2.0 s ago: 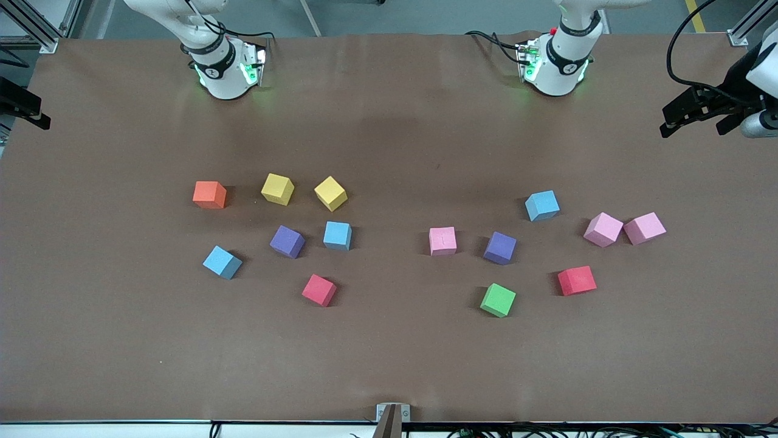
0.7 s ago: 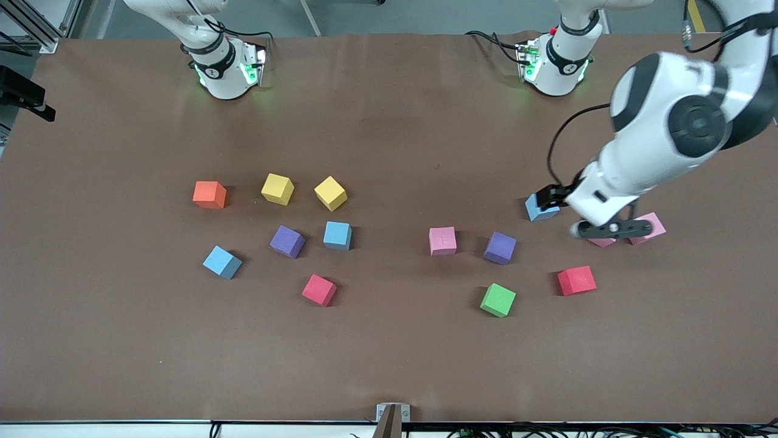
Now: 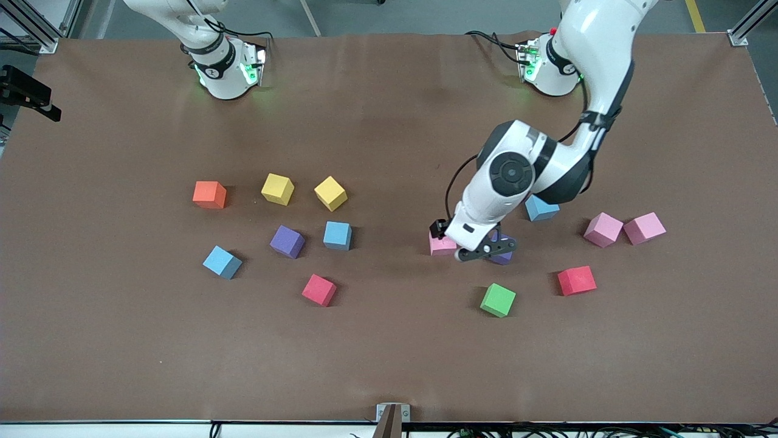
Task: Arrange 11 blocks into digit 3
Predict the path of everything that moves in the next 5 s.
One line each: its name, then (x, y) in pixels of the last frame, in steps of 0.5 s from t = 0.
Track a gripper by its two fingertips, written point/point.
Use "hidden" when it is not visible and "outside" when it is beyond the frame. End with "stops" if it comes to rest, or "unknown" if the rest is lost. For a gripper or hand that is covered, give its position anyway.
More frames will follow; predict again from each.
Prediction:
pink cube: (442, 241) (442, 241) (442, 241) (441, 241) (400, 174) stops
robot's left gripper: (441, 236)/(475, 230) (430, 242)/(461, 234) (431, 242)/(457, 236) (423, 233)/(441, 230) (394, 186)/(412, 185) (388, 164)/(405, 164) (391, 166)/(408, 166) (391, 167)/(408, 167) (384, 168)/(414, 166) (391, 171)/(423, 167) (478, 225)/(512, 209)
robot's right gripper: (3, 122)/(58, 117) outside/(52, 117) outside/(46, 127) (28, 188)/(73, 188) (68, 193)/(106, 205) (133, 196)/(167, 214) (189, 196)/(219, 217) (255, 183)/(280, 204) (287, 184)/(311, 204) (308, 187)/(330, 206) (314, 186)/(336, 205)

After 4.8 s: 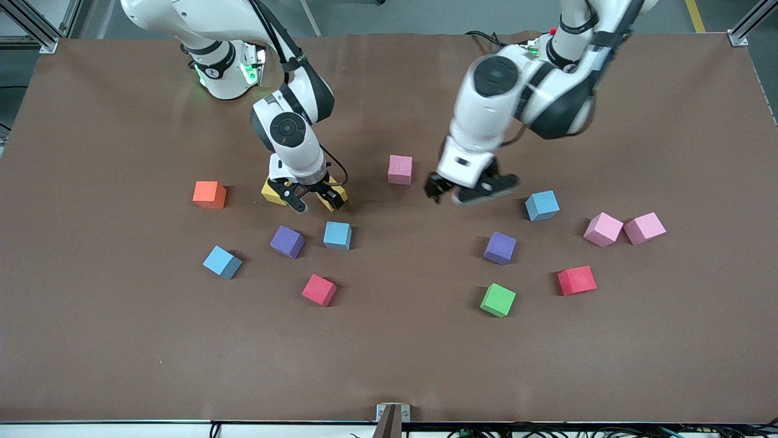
yellow cube: (331, 192) (331, 192) (331, 192) (336, 189) (349, 181) (363, 173) (369, 175) (374, 172) stops
purple cube: (500, 248) (500, 248) (500, 248) (500, 248) (500, 248) (494, 242) (471, 221) (448, 197) (437, 184) (431, 179) (427, 174)
robot's left gripper: (439, 202)/(474, 191) (514, 244)/(541, 223) (507, 253)/(523, 225) (504, 260)/(516, 231) (505, 263)/(516, 235) (501, 257)/(508, 239) (472, 229)/(477, 211) (451, 198)/(453, 181) (446, 192)/(446, 176) (438, 185)/(438, 169) (434, 181)/(434, 165)
robot's right gripper: (313, 187)/(334, 205) (318, 184)/(339, 203) (322, 188)/(336, 201) (327, 185)/(335, 199) (348, 168)/(354, 183) (359, 162)/(363, 177) (366, 166)/(369, 182) (371, 163)/(374, 179) stops

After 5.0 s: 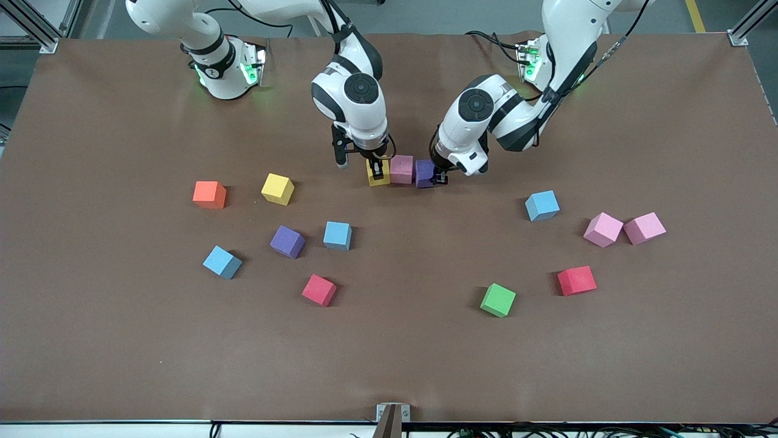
light blue cube: (338, 236) (338, 236) (338, 236) (338, 236) (338, 236) (338, 236) (338, 236) (338, 236) (340, 234) (346, 229) (351, 225)
robot's right gripper: (375, 162)/(378, 177) (375, 160)/(378, 178) (374, 156)/(379, 182) (374, 155)/(379, 181) (370, 145)/(376, 173) (336, 175)/(356, 198) (314, 215)/(345, 225) (317, 229)/(348, 237) (320, 230)/(351, 237) (327, 233)/(347, 237) (339, 228)/(357, 228)

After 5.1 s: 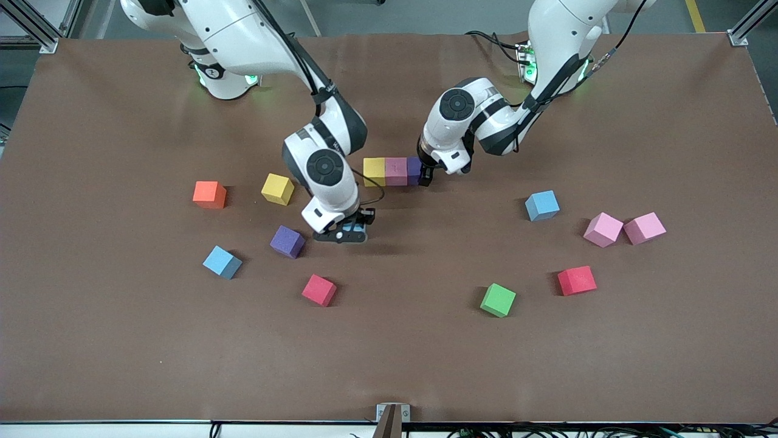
light blue cube: (353, 224) (364, 210) hidden hidden hidden hidden hidden hidden hidden hidden hidden
robot's left gripper: (421, 181)/(425, 157) (420, 185)/(424, 157) (423, 180)/(426, 152) (441, 185)/(444, 156) (479, 218)/(486, 186) (516, 236)/(530, 204) (544, 254)/(566, 226) (571, 272)/(600, 248) (595, 268)/(635, 255) (638, 248)/(686, 241) (666, 198)/(717, 192)
robot's right gripper: (344, 224)/(362, 224) (360, 211)/(377, 210) (360, 200)/(377, 200) (364, 194)/(382, 194) stops

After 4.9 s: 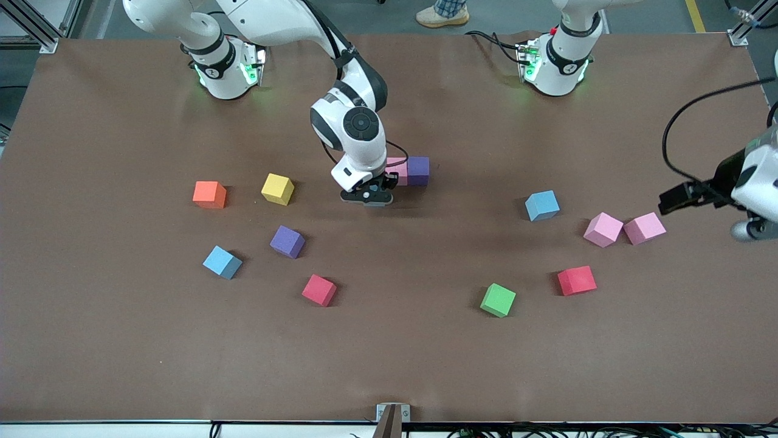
purple cube: (287, 242) (287, 242) (287, 242) (287, 242) (287, 242) (287, 242) (287, 242) (307, 241) hidden hidden hidden
robot's left gripper: (662, 212)/(711, 205) (656, 172)/(705, 168) (647, 150)/(697, 150) (653, 150)/(703, 149) (666, 149)/(716, 147) (664, 147)/(713, 144) (661, 146)/(711, 144) (657, 147)/(707, 145) stops
robot's right gripper: (365, 190)/(382, 190) (359, 189)/(389, 190) (356, 190)/(387, 191) (302, 214)/(335, 223) (270, 231)/(299, 244) (271, 232)/(299, 245) (275, 235)/(296, 245) (290, 237)/(308, 243) (338, 227)/(358, 225) (352, 225)/(371, 222) (358, 220)/(377, 218)

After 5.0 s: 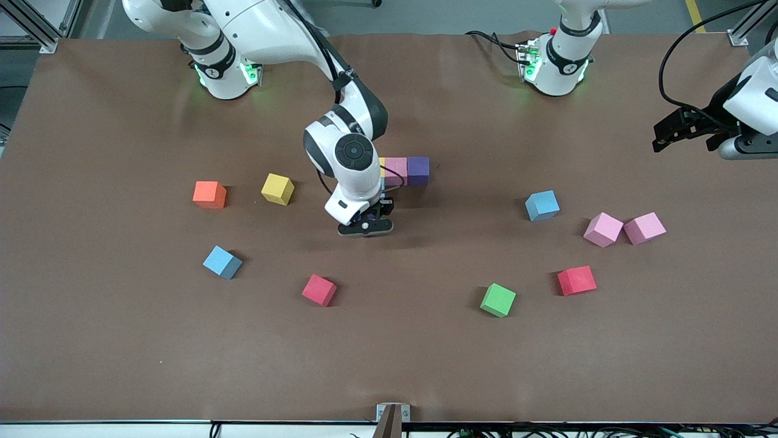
robot's left gripper: (656, 149)/(705, 147) (657, 149)/(707, 147) (655, 149)/(705, 148) (654, 149)/(704, 148) (652, 149)/(702, 148) (652, 149)/(703, 148) (651, 151)/(701, 150) (630, 201)/(675, 200) (584, 262)/(618, 251) (534, 289)/(556, 263) (521, 314)/(538, 285)
robot's right gripper: (358, 220)/(377, 218) (362, 218)/(381, 216) (362, 216)/(381, 214) (362, 214)/(380, 213) (364, 212)/(383, 211) (364, 212)/(383, 211) (364, 211)/(382, 211) (363, 211)/(383, 211) (357, 212)/(388, 211) (345, 217)/(379, 218) (246, 247)/(279, 260)

